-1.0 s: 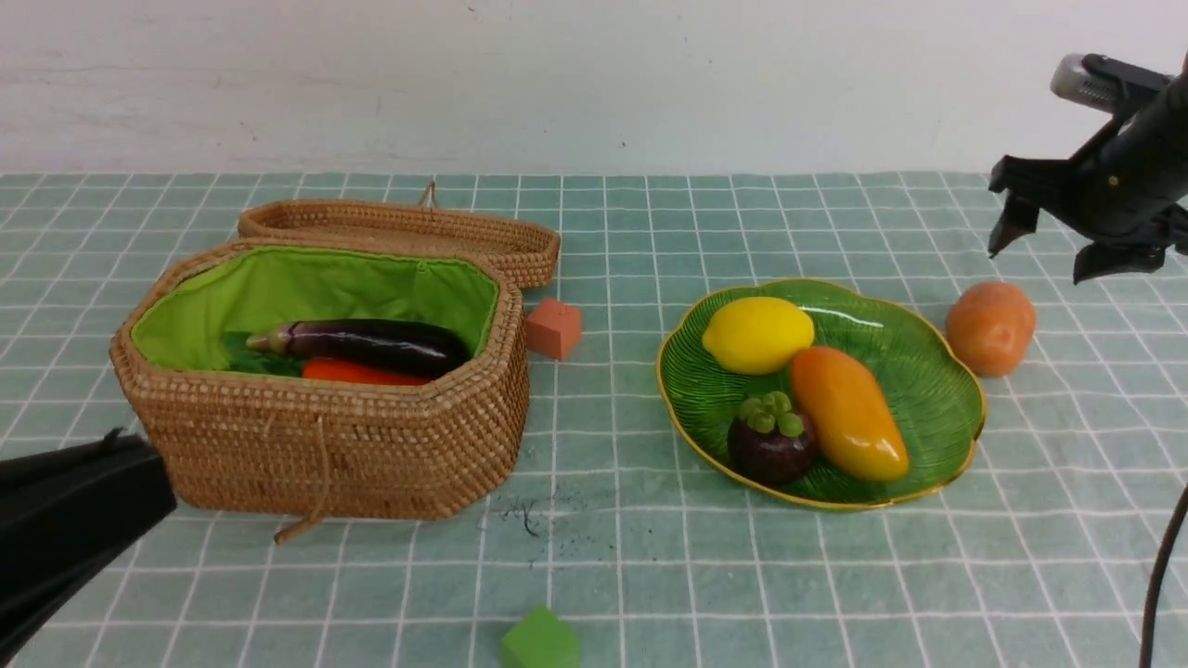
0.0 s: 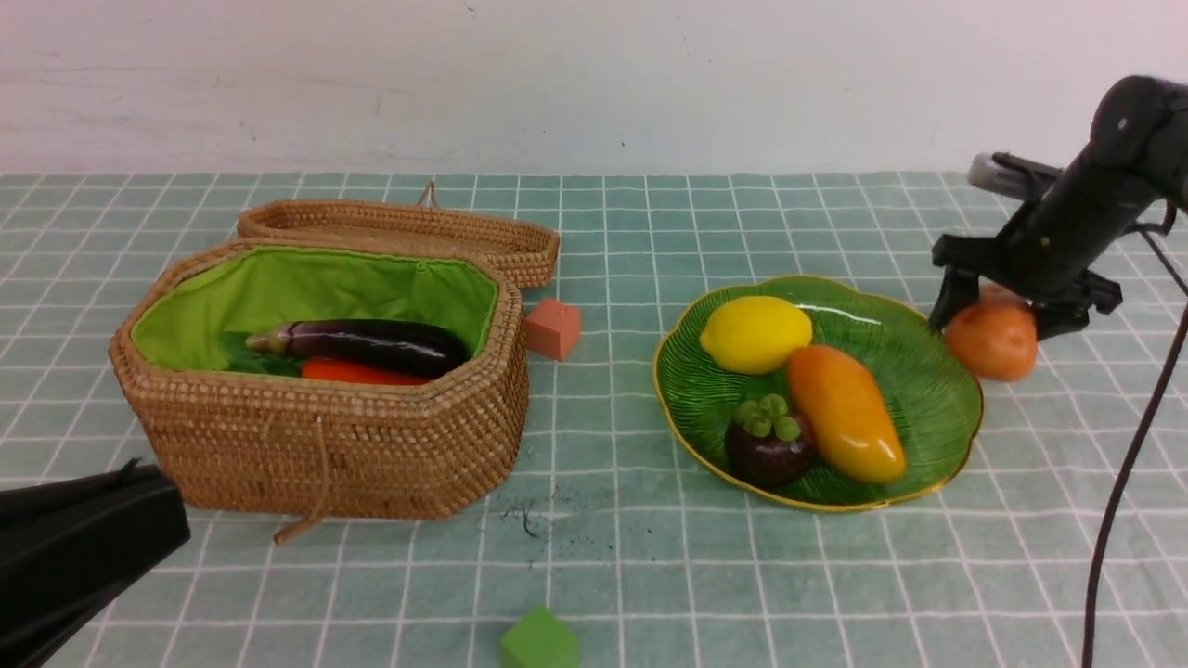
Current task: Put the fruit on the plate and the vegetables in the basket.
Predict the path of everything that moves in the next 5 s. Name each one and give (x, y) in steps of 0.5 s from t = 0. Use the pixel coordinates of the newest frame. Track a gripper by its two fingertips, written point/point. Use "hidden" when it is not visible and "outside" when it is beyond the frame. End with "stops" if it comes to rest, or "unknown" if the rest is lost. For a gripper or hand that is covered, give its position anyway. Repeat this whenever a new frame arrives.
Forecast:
orange-brown potato: (991, 338) (778, 158) (390, 291) (415, 361) stops
robot's left gripper: (168, 498)/(170, 500) (108, 505)/(110, 506) (15, 492)/(18, 493) (9, 490)/(13, 491) (35, 531)/(35, 531) (25, 657)/(25, 657) outside outside outside outside outside
robot's right gripper: (937, 322)/(1005, 340) (666, 142)/(733, 138) (300, 273)/(365, 229) (421, 230)/(492, 170) (757, 2)/outside (1167, 487)/outside outside outside outside stops

